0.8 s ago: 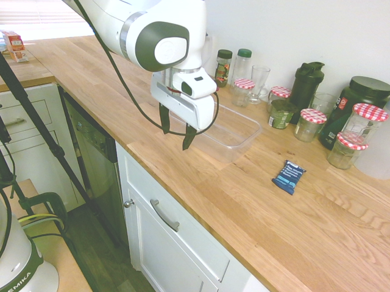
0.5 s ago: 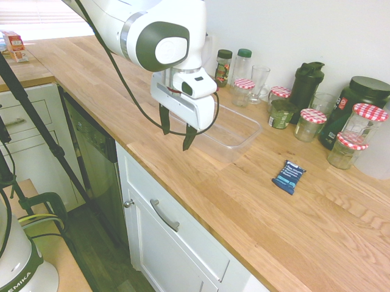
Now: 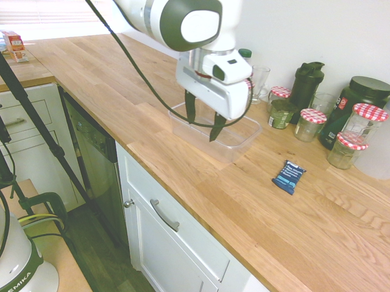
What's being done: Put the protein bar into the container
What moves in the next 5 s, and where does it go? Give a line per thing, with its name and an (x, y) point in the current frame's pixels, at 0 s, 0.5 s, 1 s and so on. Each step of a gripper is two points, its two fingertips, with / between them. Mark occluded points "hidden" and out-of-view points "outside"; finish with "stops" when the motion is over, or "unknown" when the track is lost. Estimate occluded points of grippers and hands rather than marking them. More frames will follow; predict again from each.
blue protein bar: (289, 177) (289, 177) (289, 177) (289, 177) (289, 177) (289, 177) (289, 177) (290, 170) (262, 145) (237, 129) (235, 130)
gripper: (219, 139)/(199, 122) (288, 155)/(262, 134) (307, 175)/(278, 157) (305, 181)/(277, 165) (304, 188)/(277, 172) (304, 188)/(277, 173) (300, 185)/(281, 174) (299, 180)/(286, 173) (268, 139)/(254, 134) (236, 132)/(224, 128) (235, 134)/(224, 131)

